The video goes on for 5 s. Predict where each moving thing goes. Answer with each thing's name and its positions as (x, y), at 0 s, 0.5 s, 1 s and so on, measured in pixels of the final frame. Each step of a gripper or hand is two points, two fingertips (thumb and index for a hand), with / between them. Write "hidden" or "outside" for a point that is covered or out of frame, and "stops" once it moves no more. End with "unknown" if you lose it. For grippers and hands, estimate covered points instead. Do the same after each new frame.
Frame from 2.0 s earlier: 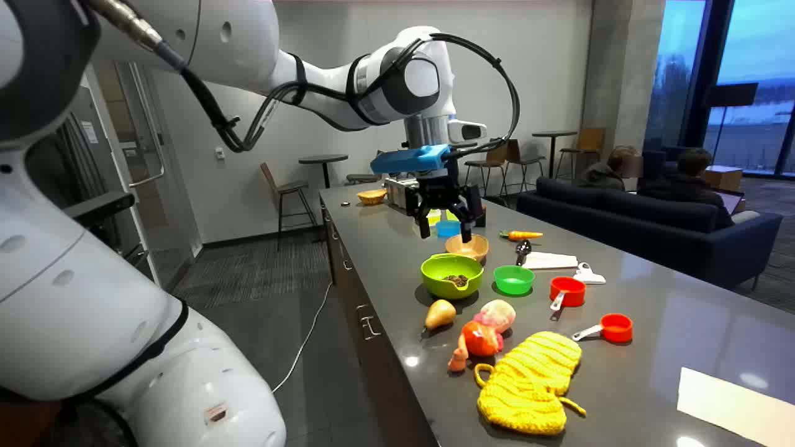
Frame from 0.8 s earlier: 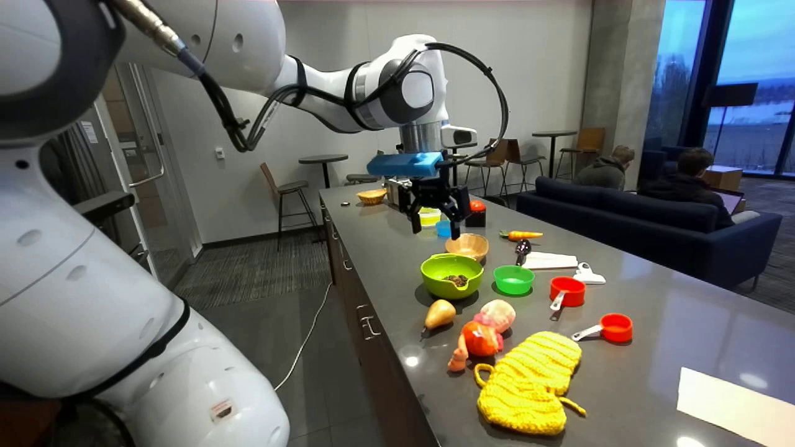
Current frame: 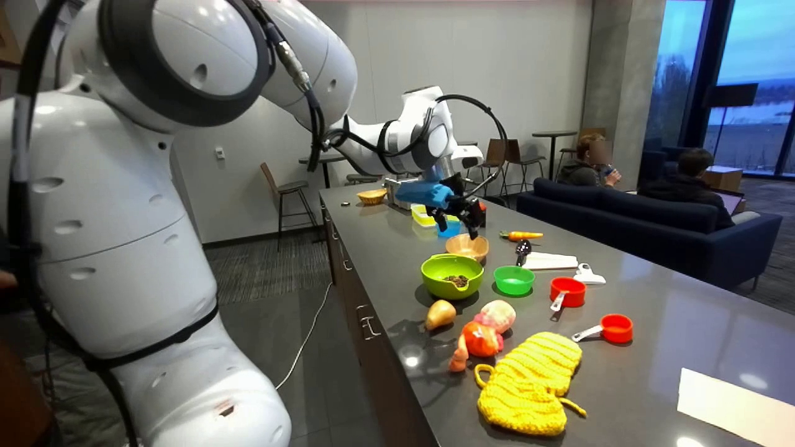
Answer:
human hand on the left: (11, 276)/(16, 282) (51, 291)/(62, 300) (63, 295)/(77, 304) (62, 293)/(77, 301) (60, 291)/(77, 299) (69, 296)/(87, 303) (81, 305)/(100, 309) (69, 277)/(87, 283) (44, 253)/(64, 256) (44, 254)/(65, 257) (47, 259)/(69, 260)
gripper: (475, 239)/(447, 232) (513, 242)/(485, 235) (555, 244)/(523, 237) (556, 251)/(525, 244) (557, 256)/(527, 248) (579, 279)/(548, 268) (581, 286)/(551, 275) (579, 290)/(549, 279) (561, 264)/(532, 256) (551, 261)/(524, 253) (563, 269)/(536, 261)

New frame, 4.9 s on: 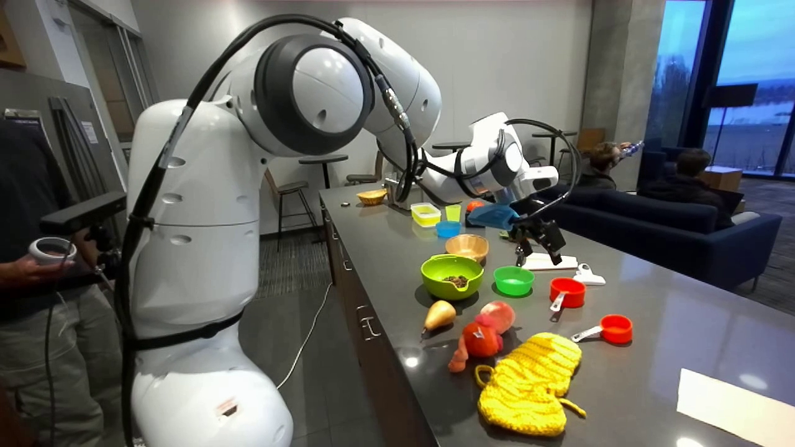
human hand on the left: (50, 262)/(72, 263) (39, 249)/(60, 252) (28, 237)/(49, 240) (22, 232)/(42, 235) (26, 241)/(46, 244) (29, 249)/(50, 252) (32, 258)/(54, 259) (32, 264)/(54, 267) (27, 271)/(50, 273) (24, 278)/(46, 280) (20, 281)/(42, 284)
gripper: (559, 264)/(531, 256) (566, 284)/(539, 276) (569, 295)/(544, 286) (573, 299)/(548, 290) (591, 313)/(565, 301) (579, 323)/(556, 309) (595, 327)/(573, 313) (602, 329)/(581, 314) (605, 331)/(585, 317) (604, 334)/(587, 321) (602, 335)/(590, 325)

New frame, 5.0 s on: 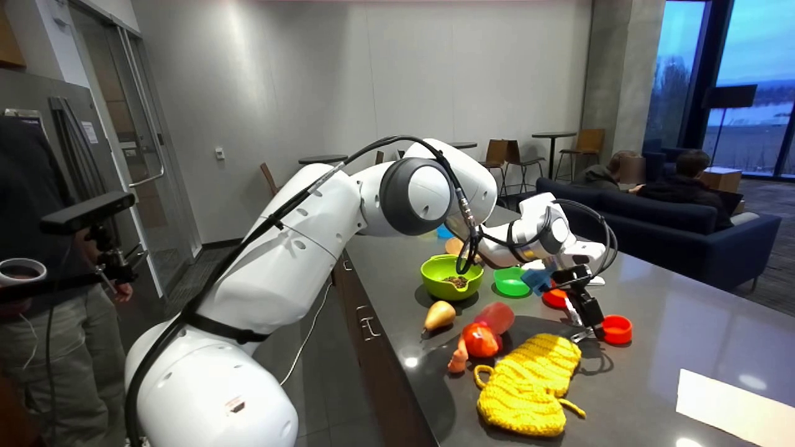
small red measuring cup: (610, 329) (609, 329) (608, 329) (613, 325) (617, 317) (605, 303) (593, 289) (588, 276) (582, 290) (572, 308) (562, 317)
human hand on the left: (20, 281)/(42, 284) (22, 279)/(45, 283) (23, 264)/(45, 267) (26, 246)/(48, 249) (30, 241)/(52, 245) (30, 227)/(53, 231) (30, 213)/(53, 217) (32, 215)/(54, 219) (29, 226)/(49, 232) (28, 233)/(50, 238) (29, 236)/(53, 240)
gripper: (602, 335)/(590, 325) (597, 331)/(595, 329) (596, 329)/(593, 327) (604, 327)/(601, 325) (606, 320)/(603, 318) (592, 312)/(588, 310) (585, 293)/(580, 292) (582, 278)/(576, 277) (582, 289)/(576, 288) (565, 311)/(560, 310) (558, 317)/(550, 315)

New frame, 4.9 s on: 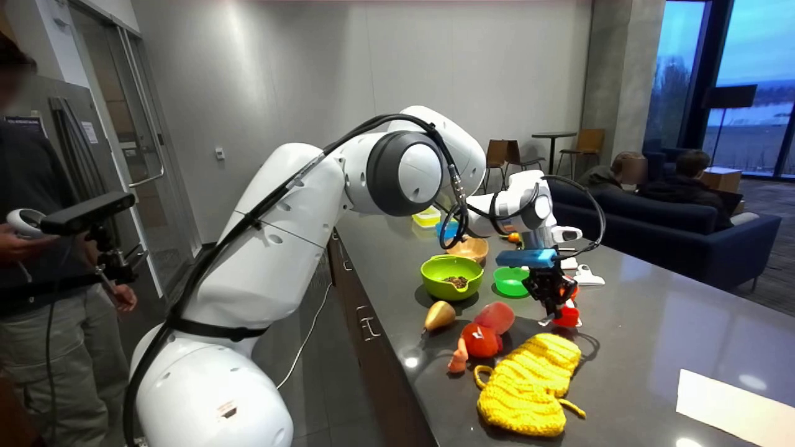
human hand on the left: (30, 236)/(55, 240) (25, 237)/(48, 242) (21, 237)/(42, 242) (22, 230)/(44, 235) (24, 241)/(48, 245) (67, 229)/(90, 236) (153, 208)/(178, 213) (184, 204)/(209, 208) (190, 208)/(215, 213) (196, 212)/(221, 219) (184, 220)/(210, 227)
human hand on the right: (133, 296)/(128, 313) (132, 296)/(127, 314) (131, 297)/(126, 314) (133, 297)/(128, 315) (132, 296)/(127, 312) (171, 288)/(174, 303) outside outside outside outside outside
gripper: (559, 317)/(553, 316) (561, 317)/(545, 315) (565, 325)/(535, 320) (548, 313)/(520, 304) (550, 310)/(523, 298) (553, 317)/(528, 305) stops

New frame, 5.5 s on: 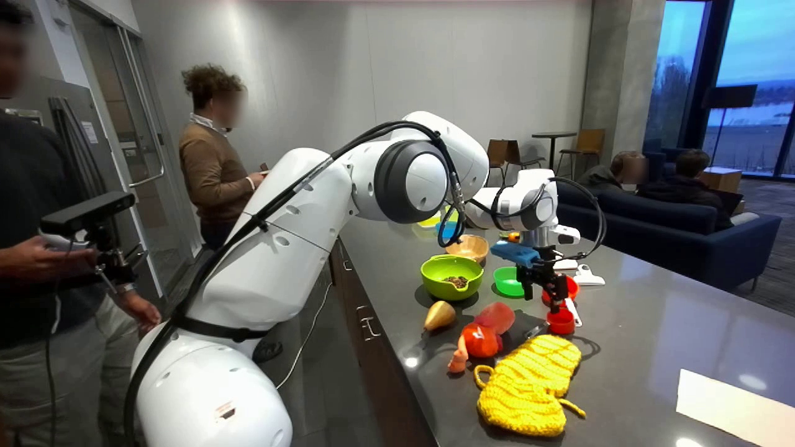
small red measuring cup: (556, 322) (556, 322) (556, 322) (556, 321) (555, 319) (554, 318) (556, 314) (553, 308) (542, 295) (530, 285) (517, 275)
human hand on the right: (158, 314)/(154, 332) (90, 322)/(86, 340) (95, 316)/(91, 334) (96, 313)/(91, 332) (93, 312)/(88, 330) (90, 311)/(85, 328) (88, 313)/(83, 330) (89, 317)/(84, 334) (92, 322)/(87, 340) (102, 323)/(95, 341) (108, 322)/(100, 340)
gripper: (555, 312)/(530, 299) (555, 314)/(530, 302) (549, 326)/(525, 312) (544, 331)/(522, 317) (544, 335)/(522, 321) (533, 329)/(524, 322) (530, 324)/(529, 323) (533, 323)/(532, 322) (518, 306)/(517, 305) (510, 299)/(509, 299) (503, 295)/(501, 295)

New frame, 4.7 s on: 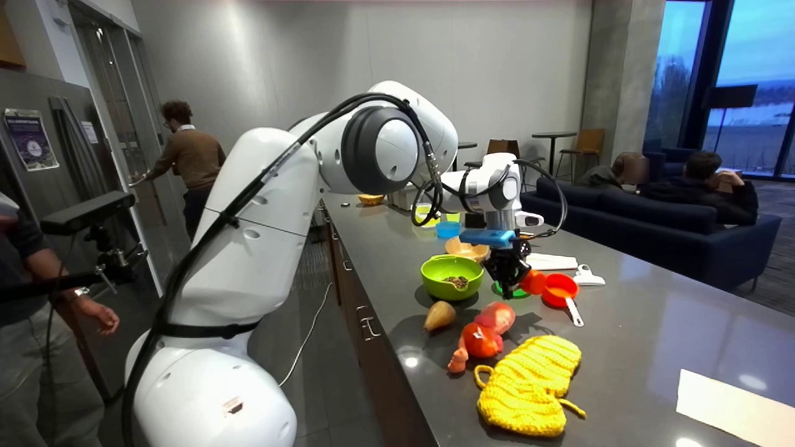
small red measuring cup: (528, 283) (507, 268) (495, 250) (490, 250) (471, 246) (457, 250) (450, 253) (452, 256) (456, 258) (462, 260) (467, 260)
human hand on the left: (4, 215)/(16, 221) outside outside outside outside (10, 233)/(29, 242) (15, 234)/(34, 244) (23, 236)/(44, 249) (28, 238)/(50, 252) (30, 240)/(52, 255) (31, 245)/(52, 261)
human hand on the right: (116, 318)/(106, 335) (102, 325)/(95, 345) (97, 326)/(91, 344) (94, 329)/(89, 348) (96, 329)/(91, 348) (97, 333)/(92, 353) (98, 333)/(93, 353) (99, 330)/(94, 349) (101, 329)/(96, 347) stops
gripper: (509, 298)/(508, 298) (491, 288)/(490, 287) (481, 264)/(480, 264) (478, 264)/(477, 264) (458, 259)/(456, 259) (446, 260)/(444, 260) (439, 264)/(437, 264) (443, 263)/(442, 263) (454, 268)/(452, 268) (461, 266)/(459, 267) (464, 269)/(463, 269)

